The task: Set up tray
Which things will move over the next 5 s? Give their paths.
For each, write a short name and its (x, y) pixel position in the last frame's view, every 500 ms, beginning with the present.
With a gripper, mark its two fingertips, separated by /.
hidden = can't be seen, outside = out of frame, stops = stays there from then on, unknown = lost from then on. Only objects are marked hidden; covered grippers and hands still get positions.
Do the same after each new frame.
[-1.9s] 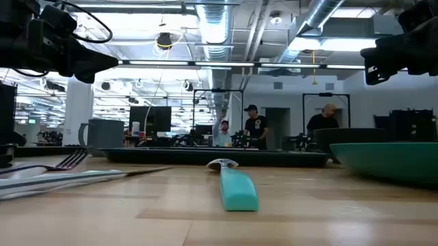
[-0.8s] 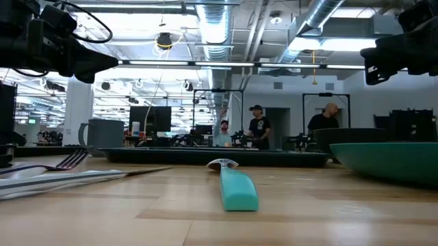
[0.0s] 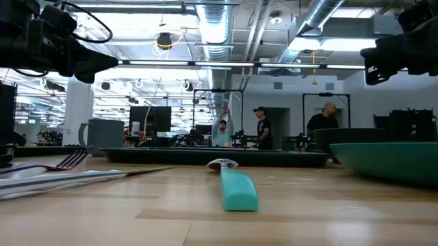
grey mug: (103, 137) (103, 137) (103, 137) (103, 137) (103, 137) (103, 137) (103, 137) (103, 137) (118, 136) (136, 133) (155, 131)
robot's left gripper: (118, 63)/(117, 63) (114, 58)/(113, 56) (115, 48)/(115, 44) (103, 81)/(107, 81) (105, 115)/(108, 116) (104, 117)/(107, 118) (105, 117)/(107, 118) (101, 124)/(103, 125) (101, 125)/(102, 126) (139, 102)/(139, 102) (155, 119)/(155, 119)

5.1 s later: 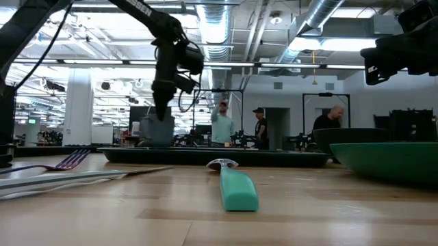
robot's left gripper: (161, 120)/(161, 120) (166, 124)/(166, 124) (168, 126)/(168, 126) (167, 130)/(167, 130) (167, 122)/(168, 122) (202, 65)/(205, 61) outside (173, 1)/outside (158, 14)/(158, 5) (148, 40)/(148, 32) (134, 57)/(133, 48)
robot's right gripper: (375, 46)/(362, 53) (375, 46)/(362, 53) (375, 46)/(362, 53) (375, 46)/(362, 53) (375, 46)/(362, 53) (375, 46)/(362, 53) (374, 46)/(361, 53) outside outside outside outside

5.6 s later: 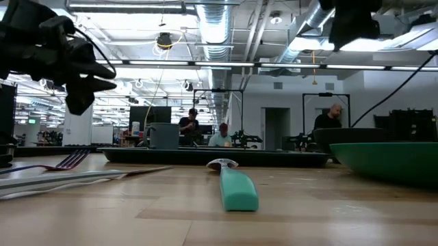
robot's left gripper: (115, 85)/(114, 76) (101, 102)/(98, 94) (98, 101)/(95, 92) stops
robot's right gripper: (331, 47)/(335, 53) (355, 92)/(355, 93) (407, 110)/(410, 112) outside outside outside outside (394, 118)/(405, 124) (388, 126)/(400, 131) (392, 137)/(403, 140) (396, 167)/(406, 169)

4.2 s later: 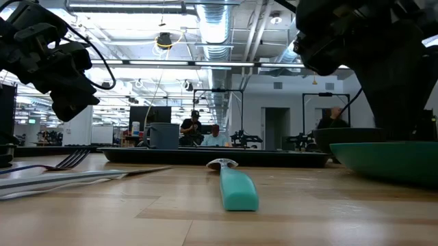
teal plate: (424, 163) (424, 163) (419, 163) (415, 146) (381, 124) (339, 112) (285, 113) (270, 125) (270, 135) (270, 140) (269, 145)
black tray: (215, 157) (215, 157) (215, 157) (215, 157) (215, 157) (215, 157) (215, 157) (215, 157) (219, 157) (223, 157) (224, 157)
robot's right gripper: (392, 132)/(403, 137) (391, 136)/(402, 140) (390, 173)/(400, 174) (390, 146)/(391, 146) (340, 94)/(340, 94) (305, 81)/(305, 81) (277, 88)/(277, 88) (263, 113)/(263, 113) (258, 129)/(258, 129) (256, 137)/(256, 138) (253, 137)/(255, 138)

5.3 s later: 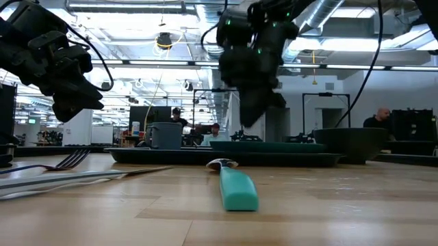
dark bowl: (350, 145) (350, 145) (350, 145) (350, 145) (350, 145) (350, 145) (350, 145) (350, 145) (357, 145) (349, 133) (318, 110)
robot's right gripper: (244, 122)/(248, 125) (313, 91)/(318, 91) (342, 118)/(347, 118) (344, 122)/(347, 121) (343, 125)/(345, 125) (344, 126)/(346, 125) (345, 125)/(346, 125) (353, 131)/(354, 131) (350, 131)/(350, 131) (344, 125)/(344, 125) (293, 70)/(293, 70)

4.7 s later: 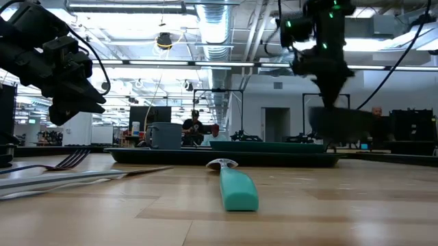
dark bowl: (342, 125) (302, 101) (278, 109) (270, 121) (270, 127) (271, 131) (272, 135) stops
robot's left gripper: (104, 110)/(105, 103) (104, 111)/(105, 104) (104, 111)/(106, 104) (104, 111)/(106, 104) (104, 111)/(106, 104) (105, 111)/(106, 104) (105, 111)/(106, 105) (105, 110)/(106, 103) (117, 85)/(117, 75) (92, 67)/(93, 57) (44, 72)/(46, 59)
robot's right gripper: (327, 107)/(327, 107) (293, 67)/(293, 67) (285, 94)/(285, 94) (269, 105)/(269, 105) (272, 110)/(272, 110) (273, 117)/(273, 118) (274, 115)/(273, 117) (226, 16)/(226, 24) outside (310, 1)/(306, 17) (345, 36)/(341, 52)

